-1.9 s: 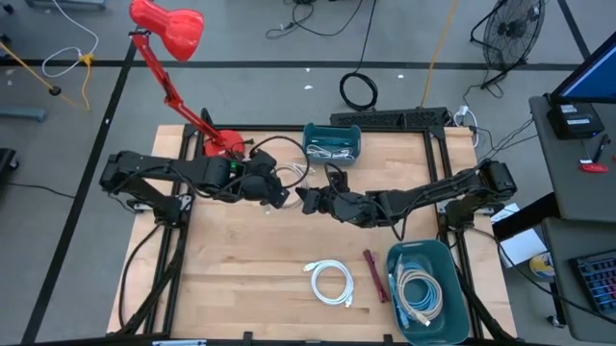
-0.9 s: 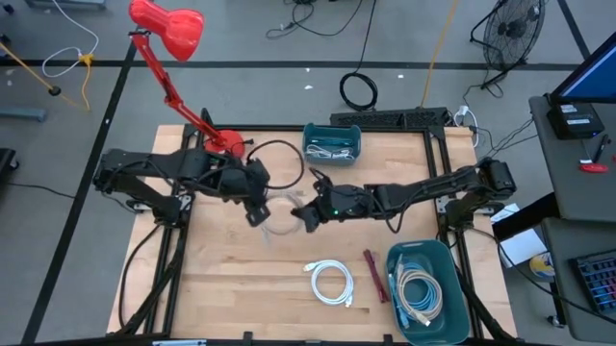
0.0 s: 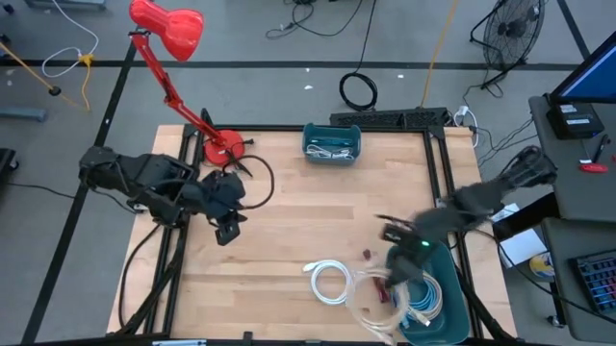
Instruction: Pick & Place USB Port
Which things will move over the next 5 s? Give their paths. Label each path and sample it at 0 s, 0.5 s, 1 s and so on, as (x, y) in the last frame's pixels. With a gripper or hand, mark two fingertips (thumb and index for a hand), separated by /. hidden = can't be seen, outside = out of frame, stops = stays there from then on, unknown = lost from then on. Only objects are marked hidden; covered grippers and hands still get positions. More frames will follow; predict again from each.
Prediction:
beige coiled cable: (377, 301) (419, 298) (421, 299) (420, 297) (423, 289) (424, 290) (425, 296) stops
robot's left gripper: (244, 209)/(247, 219) (244, 210)/(247, 221) (244, 210)/(247, 220) (244, 210)/(247, 220) (243, 212)/(246, 222) (247, 230)/(250, 239) (249, 230)/(252, 240) stops
robot's right gripper: (383, 287)/(383, 286) (432, 291)/(434, 290) (431, 298)/(433, 298) (424, 294)/(426, 293) (430, 283)/(432, 283) (439, 286)/(441, 285) (439, 290)/(441, 290) (436, 298)/(438, 298) (440, 293)/(443, 292) (438, 290)/(446, 287) (442, 277)/(449, 275)

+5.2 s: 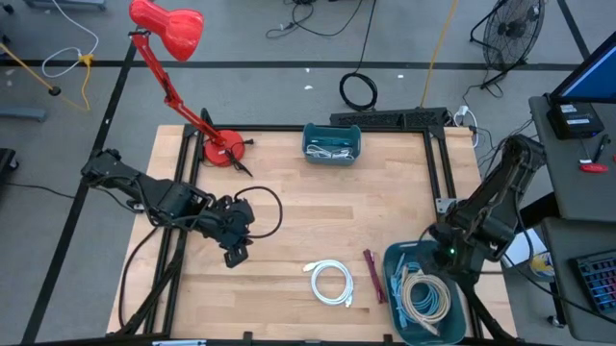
maroon bundled USB cable: (375, 276) (375, 276) (375, 276) (375, 276) (375, 276) (375, 276) (375, 276) (375, 277) (375, 276) (362, 257) (328, 218)
robot's left gripper: (250, 234)/(253, 244) (268, 233)/(270, 243) (293, 209)/(296, 218) (306, 197)/(309, 204) (314, 209)/(317, 216) (313, 207)/(317, 215) (313, 208)/(317, 215) (313, 212)/(316, 220) (312, 214)/(316, 222) (312, 212)/(316, 220) (283, 194)/(290, 201)
robot's right gripper: (429, 266)/(435, 265) (377, 221)/(379, 220) (366, 188)/(367, 186) (365, 206)/(367, 203) (373, 237)/(376, 234) (373, 248)/(376, 245) (370, 256)/(373, 252) (369, 258)/(372, 254) (367, 259)/(369, 256) (360, 246)/(360, 246) (336, 202)/(336, 202)

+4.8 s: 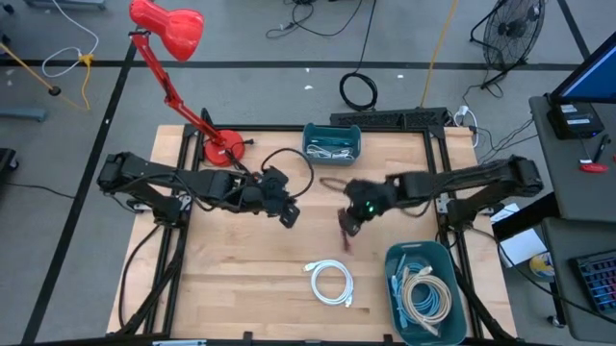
maroon bundled USB cable: (344, 231) (305, 198) stops
robot's left gripper: (292, 195)/(299, 202) (296, 190)/(303, 198) (292, 188)/(299, 196) (300, 203)/(307, 207) (301, 192)/(307, 197) (316, 187)/(311, 195) (310, 189)/(302, 194) (310, 192)/(302, 196) (310, 189)/(302, 193) (303, 194)/(296, 198) (300, 197)/(297, 199)
robot's right gripper: (343, 220)/(343, 220) (335, 188)/(335, 188) (341, 190)/(341, 190) (377, 180)/(377, 180) (387, 180)/(387, 180) stops

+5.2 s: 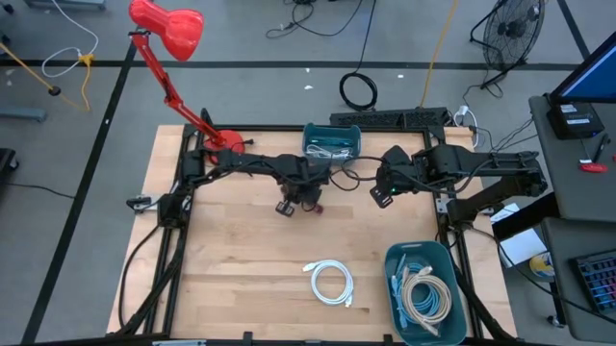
maroon bundled USB cable: (307, 194) (314, 160) (320, 126) (332, 129) (335, 135) (331, 137) (327, 143) (321, 146) stops
human hand: outside outside (294, 319)/(284, 313) (308, 325)/(298, 319) (313, 325)/(303, 320) (307, 323)/(297, 318) (301, 324)/(292, 319) (296, 323)/(287, 318) (297, 322)/(289, 315) (300, 330)/(292, 323) outside
robot's left gripper: (297, 198)/(296, 199) (309, 158)/(309, 158) (310, 126)/(310, 127) (336, 130)/(336, 130) (335, 138)/(335, 139) (327, 138)/(327, 138) (317, 150)/(317, 150) (314, 147)/(314, 148) (315, 145)/(315, 150) (320, 126)/(321, 134) (327, 156)/(327, 165)

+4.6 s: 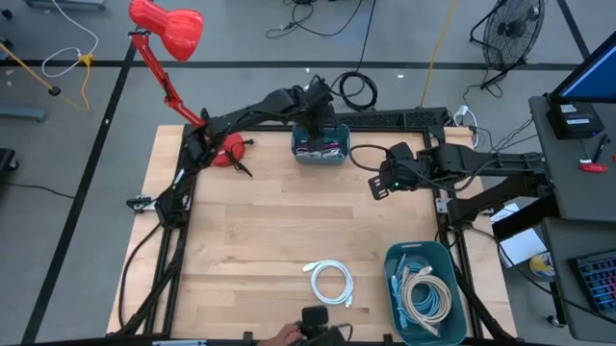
robot's left gripper: (322, 126)/(323, 134) (326, 170)/(326, 179) (335, 228)/(336, 239) (326, 255)/(328, 265) (317, 273)/(321, 281) (307, 279)/(314, 286) (311, 277)/(318, 283) (318, 277)/(326, 283) (321, 274)/(329, 279) (319, 278)/(326, 283) (308, 266)/(309, 267)
robot's right gripper: (386, 177)/(386, 177) (389, 189)/(389, 189) (404, 230)/(404, 230) (411, 258)/(411, 258) (410, 260)/(410, 260) stops

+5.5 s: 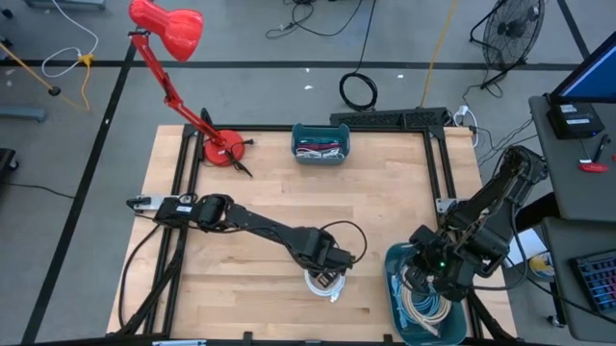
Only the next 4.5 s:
white coiled cable: (325, 276) (325, 276) (323, 275) (321, 274) (316, 246) (300, 239) (291, 234) (292, 236) (304, 228) (306, 210)
robot's left gripper: (305, 259)/(312, 266) (306, 262)/(315, 270) (304, 265)/(308, 269) (306, 253)/(308, 255) (306, 226)/(307, 228) (298, 217)/(299, 220) (284, 209)/(285, 212) (285, 216)/(286, 219) (290, 207)/(291, 209) (296, 188)/(297, 190)
robot's right gripper: (407, 262)/(407, 262) (405, 262)/(405, 262) (405, 263)/(405, 263) (396, 272)/(396, 272) (366, 261)/(368, 258) (323, 247)/(331, 241) (321, 249)/(329, 243) (315, 239)/(322, 234) (330, 225)/(339, 221) (336, 211)/(347, 207)

